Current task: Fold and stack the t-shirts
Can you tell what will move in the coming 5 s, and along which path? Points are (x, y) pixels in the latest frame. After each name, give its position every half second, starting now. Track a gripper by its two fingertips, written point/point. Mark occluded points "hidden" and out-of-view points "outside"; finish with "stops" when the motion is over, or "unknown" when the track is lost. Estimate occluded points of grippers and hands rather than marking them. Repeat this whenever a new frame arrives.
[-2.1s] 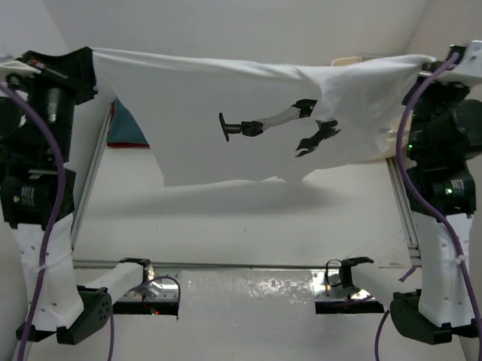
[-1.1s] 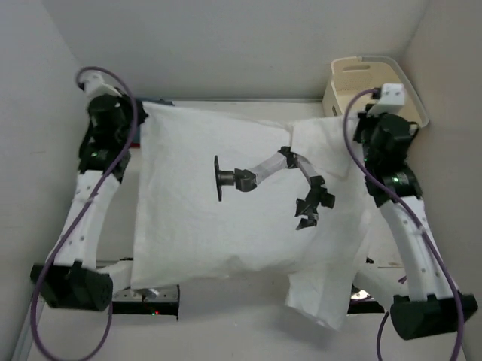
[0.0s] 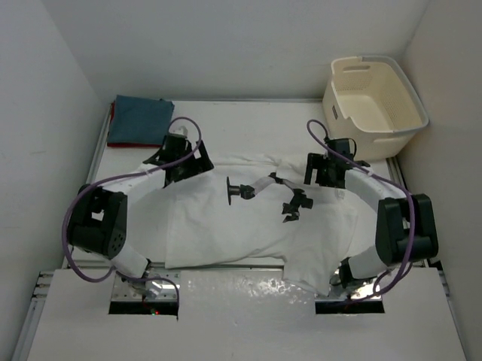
white t-shirt with robot arm print: (262, 214) (262, 214) (260, 207) (258, 200) (258, 200) (258, 200) (255, 191) (254, 183) (253, 179) stops
left gripper: (213, 167)/(188, 180) (210, 176)/(181, 190) (207, 172)/(177, 186) (204, 167)/(174, 181) (204, 167)/(173, 181) (208, 144)/(179, 157) (204, 130)/(179, 141) (206, 121)/(180, 132) (208, 103)/(181, 113) (200, 173)/(169, 189) (196, 185)/(164, 205)
right gripper: (307, 184)/(333, 188) (308, 187)/(328, 190) (305, 149)/(316, 151) (301, 109)/(305, 112) (286, 128)/(308, 128) (303, 166)/(328, 165) (307, 162)/(334, 162) (304, 157)/(331, 154) (296, 158)/(324, 153) (296, 219)/(329, 213) (300, 218)/(335, 228)

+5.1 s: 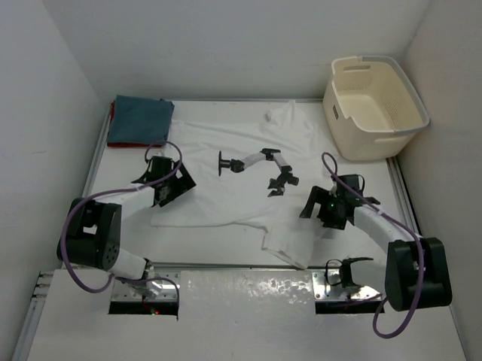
white t-shirt with robot arm print: (253, 179) (253, 184) (253, 186) (253, 186) (253, 186) (254, 187) (254, 187) (253, 183) (252, 176) (251, 170) (251, 168)
left gripper: (196, 185)/(163, 206) (186, 183)/(152, 209) (174, 205)/(140, 235) (171, 228)/(151, 249) (162, 233)/(156, 238) (161, 233)/(156, 238) (160, 227)/(155, 232) (161, 210)/(155, 215) (163, 189)/(158, 193) (168, 168)/(161, 174) (181, 150)/(158, 173)
right gripper: (301, 217)/(336, 229) (310, 210)/(344, 220) (291, 243)/(319, 229) (291, 267)/(311, 248) (288, 271)/(308, 253) (290, 266)/(298, 259) (290, 259)/(294, 257) (293, 241)/(297, 239) (297, 215)/(300, 213) (300, 190)/(303, 189) (297, 177)/(301, 177)

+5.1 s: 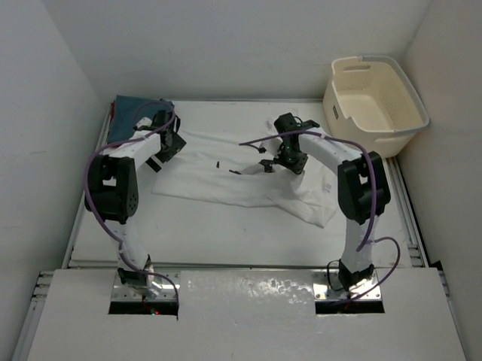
left gripper: (185, 144)/(157, 172) (184, 136)/(152, 163) (188, 135)/(155, 161) (195, 150)/(162, 173) (200, 163)/(166, 185) (200, 168)/(166, 188) (200, 172)/(165, 192) stops
right gripper: (297, 174)/(300, 173) (296, 168)/(309, 153) (295, 168)/(309, 157) (295, 187)/(314, 176) (299, 189)/(318, 177) (303, 178)/(315, 170) (307, 166)/(312, 163) (305, 165)/(315, 155) (308, 173)/(327, 161) (316, 183)/(334, 174) (326, 191)/(336, 187)

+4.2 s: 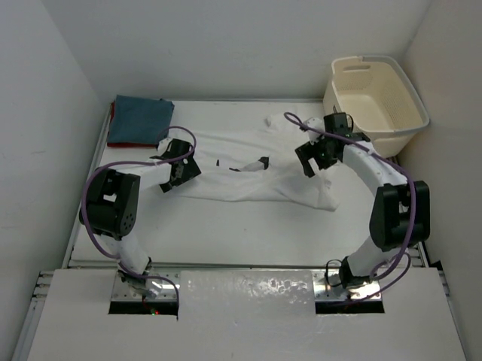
white t-shirt with robot arm print: (252, 164) (253, 164) (253, 164) (253, 164) (253, 165) (253, 174) (255, 197) (256, 207) stops
left gripper: (200, 173)/(165, 193) (200, 174)/(164, 193) (199, 174)/(163, 193) (199, 174)/(163, 192) (201, 172)/(166, 191) (199, 178)/(165, 201) (194, 191)/(160, 218) (185, 162)/(151, 188) (180, 139)/(150, 161) (182, 151)/(158, 166) (178, 158)/(164, 168)
right gripper: (310, 177)/(332, 165) (319, 185)/(334, 178) (329, 194)/(336, 191) (327, 199)/(344, 197) (310, 195)/(335, 193) (300, 201)/(333, 201) (307, 212)/(342, 213) (302, 176)/(333, 175) (292, 139)/(316, 135) (290, 139)/(310, 135) (293, 141)/(305, 138)

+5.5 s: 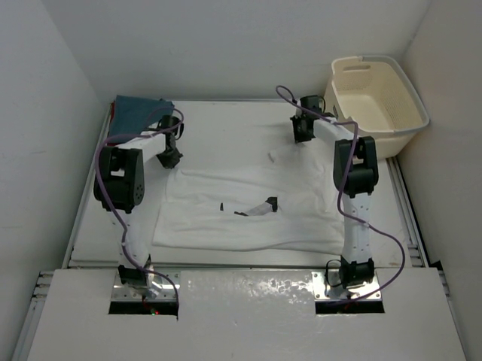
white t-shirt with robot arm print: (256, 207) (256, 210) (255, 214) (255, 218) (255, 220) (255, 222) (255, 223) (255, 223) (255, 223) (245, 206) (235, 189)
left gripper: (174, 166)/(169, 169) (170, 175)/(165, 178) (164, 188)/(159, 191) (159, 200)/(155, 203) (158, 207)/(154, 210) (167, 205)/(150, 219) (179, 200)/(151, 222) (189, 196)/(158, 219) (199, 192)/(164, 216) (207, 207)/(172, 232) (217, 219)/(182, 246)
right gripper: (297, 142)/(300, 141) (313, 162)/(316, 161) (330, 187)/(333, 187) (340, 210)/(343, 211) (339, 229)/(342, 231) (332, 238)/(346, 243) (324, 239)/(349, 245) (319, 234)/(348, 240) (314, 230)/(347, 235) (290, 182)/(319, 183) (264, 138)/(288, 137)

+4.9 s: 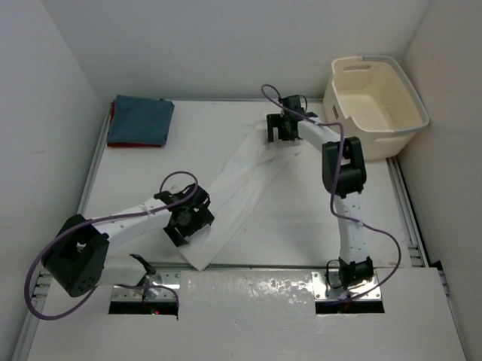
white t-shirt with robot arm print: (236, 191) (232, 182) (239, 182) (246, 183) (246, 183) (246, 183) (246, 183) (246, 183) (247, 188) (247, 187) (246, 180)
left gripper: (213, 220)/(178, 247) (229, 219)/(192, 243) (254, 226)/(216, 241) (280, 233)/(241, 239) (239, 228)/(207, 242) (228, 241)/(192, 256) (227, 250)/(196, 263) (222, 254)/(211, 260) (223, 263)/(219, 266) (227, 257)/(224, 260) (231, 236)/(228, 239)
right gripper: (270, 141)/(294, 140) (247, 129)/(269, 129) (244, 118)/(266, 118) (245, 109)/(267, 106) (275, 154)/(300, 152) (279, 229)/(308, 225) (265, 248)/(297, 250) (264, 254)/(282, 257) (270, 258)/(279, 261) (274, 251)/(277, 253) (270, 235)/(273, 237)

